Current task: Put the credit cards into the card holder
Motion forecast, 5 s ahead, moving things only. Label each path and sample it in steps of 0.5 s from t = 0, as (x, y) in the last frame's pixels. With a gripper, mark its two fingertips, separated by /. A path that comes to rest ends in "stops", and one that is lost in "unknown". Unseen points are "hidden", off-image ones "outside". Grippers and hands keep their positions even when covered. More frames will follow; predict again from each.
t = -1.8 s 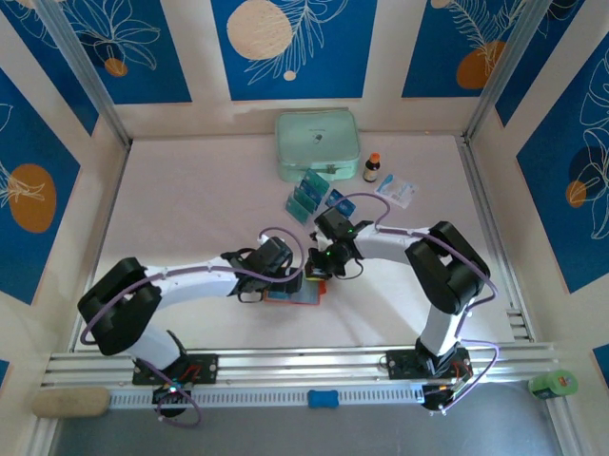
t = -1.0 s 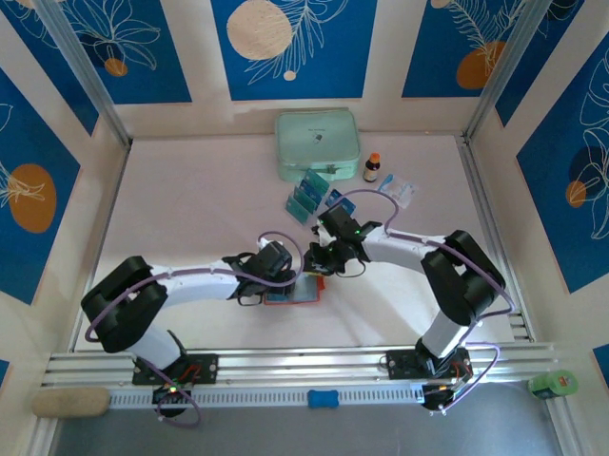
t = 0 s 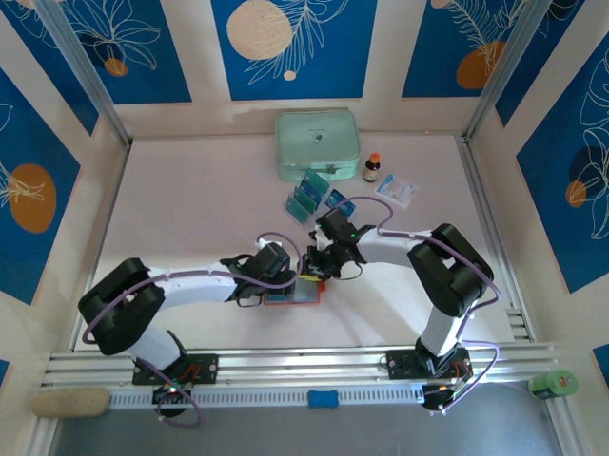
robot's left gripper: (264, 277)/(289, 280) (248, 270)/(277, 272) (235, 273)/(265, 274) (239, 270)/(269, 271) (240, 271)/(270, 271) (242, 278)/(272, 279) (242, 281)/(274, 282) (240, 273)/(272, 272) (236, 271)/(269, 269) stops
robot's right gripper: (299, 275)/(305, 276) (286, 268)/(294, 270) (268, 272)/(276, 275) (268, 274)/(277, 277) (270, 272)/(279, 275) (282, 259)/(290, 263) (304, 208)/(314, 209) (299, 202)/(306, 200) (296, 204)/(303, 201) (299, 205)/(305, 201) (299, 208)/(302, 206)

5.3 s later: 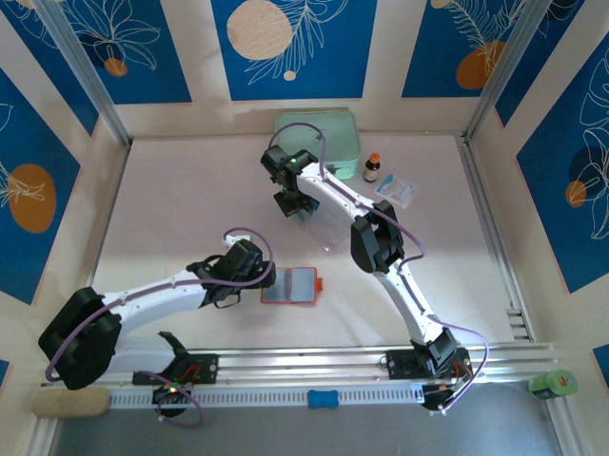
green credit card: (296, 210) (294, 210) (293, 212) (293, 263) (293, 273) (293, 272) (293, 272) (293, 273) (294, 276) stops
robot's left gripper: (234, 272)/(267, 270) (234, 271)/(267, 269) (234, 272)/(267, 272) (233, 276)/(266, 278) stops
robot's right gripper: (299, 207)/(299, 207) (292, 207)/(293, 207) (296, 207)/(296, 207) (305, 266)/(305, 266) (297, 271)/(297, 271) (303, 274)/(304, 274) (301, 272)/(302, 272) (300, 273)/(300, 273) (302, 276)/(302, 277) stops

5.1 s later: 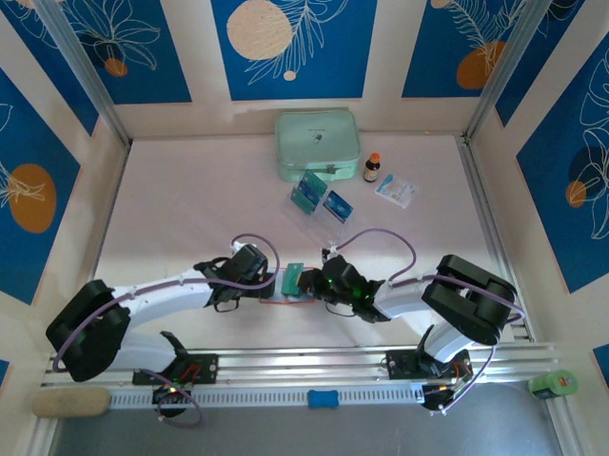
green credit card: (292, 278) (292, 281) (291, 283) (291, 284) (290, 285) (288, 285) (286, 285) (284, 286) (281, 286) (277, 285) (276, 285)
robot's left gripper: (233, 280)/(266, 283) (234, 282)/(266, 285) (234, 282)/(267, 284) (234, 282)/(267, 284) (234, 282)/(267, 284) (234, 282)/(267, 284) (234, 282)/(267, 284) (223, 277)/(257, 278) (220, 282)/(253, 283) stops
robot's right gripper: (300, 278)/(300, 278) (300, 281)/(300, 281) (300, 282)/(300, 282) (299, 283)/(299, 283) (297, 287)/(298, 287) (298, 287)/(298, 287) (289, 283)/(297, 286) (297, 271)/(300, 271) (291, 282)/(291, 282) (280, 283)/(280, 283) (283, 276)/(283, 276)

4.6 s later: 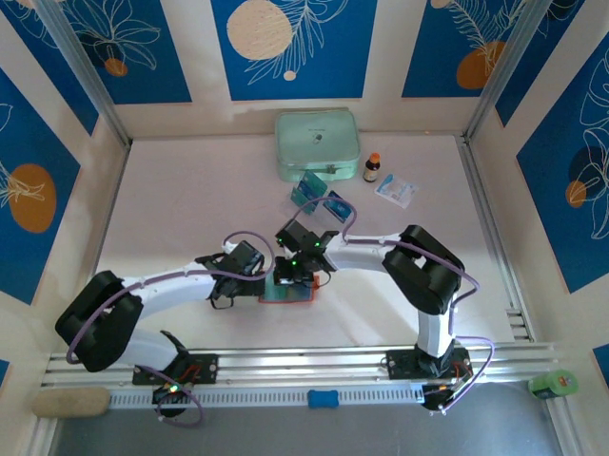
robot's left gripper: (222, 283)/(255, 283) (221, 283)/(255, 283) (221, 283)/(255, 283) (221, 283)/(254, 283) (217, 278)/(251, 277) (217, 273)/(251, 271) (224, 276)/(257, 275) (228, 275)/(261, 274) (225, 283)/(258, 283) stops
robot's right gripper: (278, 283)/(279, 283) (285, 276)/(286, 276) (287, 284)/(287, 284) (284, 283)/(284, 283) (308, 276)/(314, 276) (319, 279)/(328, 280) (327, 277)/(328, 277) (326, 271)/(330, 272) (302, 281)/(302, 281) (296, 287)/(296, 287) (291, 288)/(292, 288)

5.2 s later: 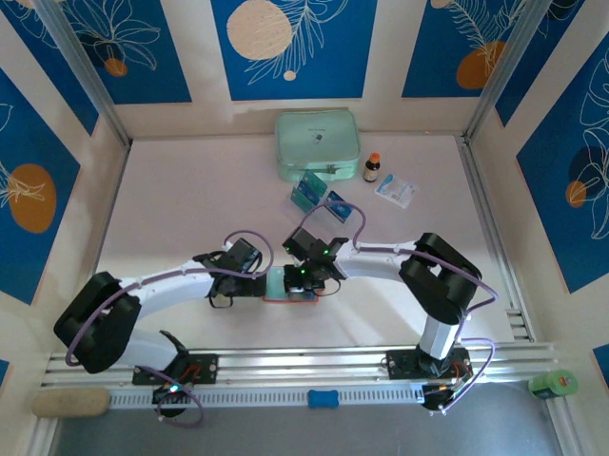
robot's left gripper: (224, 285)/(257, 285) (224, 285)/(257, 285) (224, 285)/(257, 285) (224, 285)/(257, 286) (223, 285)/(256, 285) (232, 265)/(266, 265) (252, 261)/(284, 260) (260, 260)/(290, 258) (258, 262)/(288, 259) (253, 260)/(283, 257) (257, 265)/(287, 262)
robot's right gripper: (290, 289)/(290, 289) (288, 288)/(289, 288) (288, 288)/(289, 288) (287, 290)/(287, 290) (289, 282)/(289, 282) (309, 288)/(310, 288) (316, 292)/(316, 292) (319, 295)/(319, 295) (318, 288)/(319, 288) (312, 287)/(313, 287) (313, 290)/(314, 290)

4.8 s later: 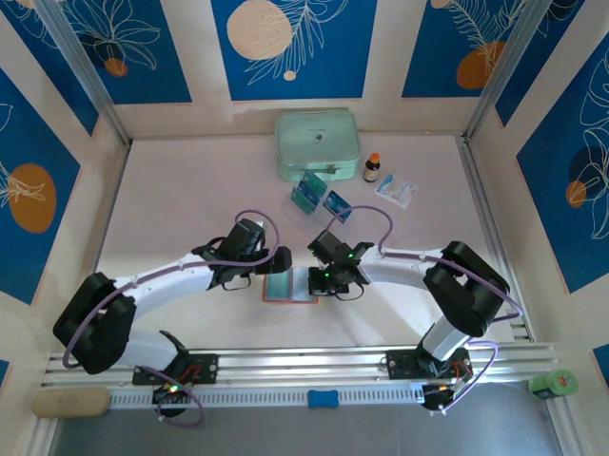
red card holder: (291, 284) (291, 284) (291, 284) (291, 284) (292, 283) (294, 283) (297, 284) (299, 284) (300, 283) (299, 281) (304, 278)
green credit card: (277, 283) (277, 283) (277, 283) (277, 283) (278, 282) (284, 280) (287, 279) (288, 279) (289, 279) (287, 279) hidden
robot's left gripper: (255, 261)/(285, 258) (260, 267)/(289, 265) (262, 270)/(291, 267) (264, 270)/(293, 267) (269, 270)/(297, 266) (281, 261)/(306, 254) (285, 260)/(308, 251) (285, 259)/(307, 251) (285, 259)/(307, 251) (285, 259)/(307, 251) (297, 265)/(320, 258)
robot's right gripper: (315, 291)/(315, 291) (312, 290)/(313, 290) (312, 290)/(312, 290) (312, 290)/(312, 290) (312, 290)/(312, 290) (312, 290)/(312, 290) (325, 280)/(325, 280) (328, 283)/(339, 284) (332, 283)/(333, 283) (324, 275)/(325, 275) (322, 268)/(326, 269)

